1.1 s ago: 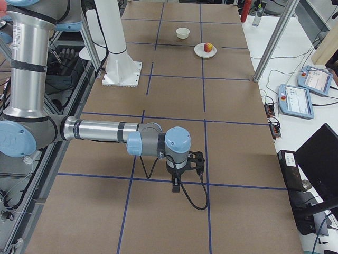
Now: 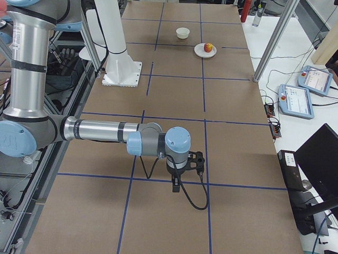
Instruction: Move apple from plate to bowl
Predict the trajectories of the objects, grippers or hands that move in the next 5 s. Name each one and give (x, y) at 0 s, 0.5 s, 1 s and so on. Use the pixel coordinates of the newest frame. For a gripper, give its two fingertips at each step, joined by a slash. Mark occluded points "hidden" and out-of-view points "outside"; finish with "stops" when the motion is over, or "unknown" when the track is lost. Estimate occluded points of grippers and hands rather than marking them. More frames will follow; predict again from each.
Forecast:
red and yellow apple: (208, 48) (208, 48) (208, 48) (208, 48) (208, 48) (208, 48) (209, 43) (207, 36) (199, 30) (192, 24) (188, 25)
robot's left gripper: outside (207, 4)/(206, 9) (213, 26)/(213, 31) (213, 38)/(215, 44) (209, 45)/(210, 50) (207, 47)/(208, 53) (208, 47)/(210, 51) (207, 34)/(208, 37) (195, 22)/(194, 26) (190, 22)/(190, 26) (186, 29)/(187, 32)

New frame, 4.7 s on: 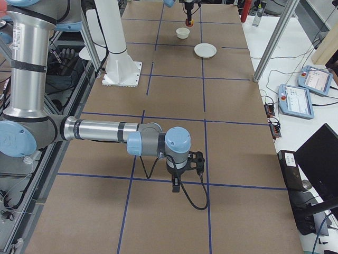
red and yellow apple: (190, 22) (187, 26) (185, 29) (182, 32) stops
robot's left gripper: (189, 24)/(190, 28) (185, 30)/(186, 33) (183, 32)/(184, 35) (183, 31)/(183, 36) (188, 24)/(187, 29) outside/(193, 5) outside stops

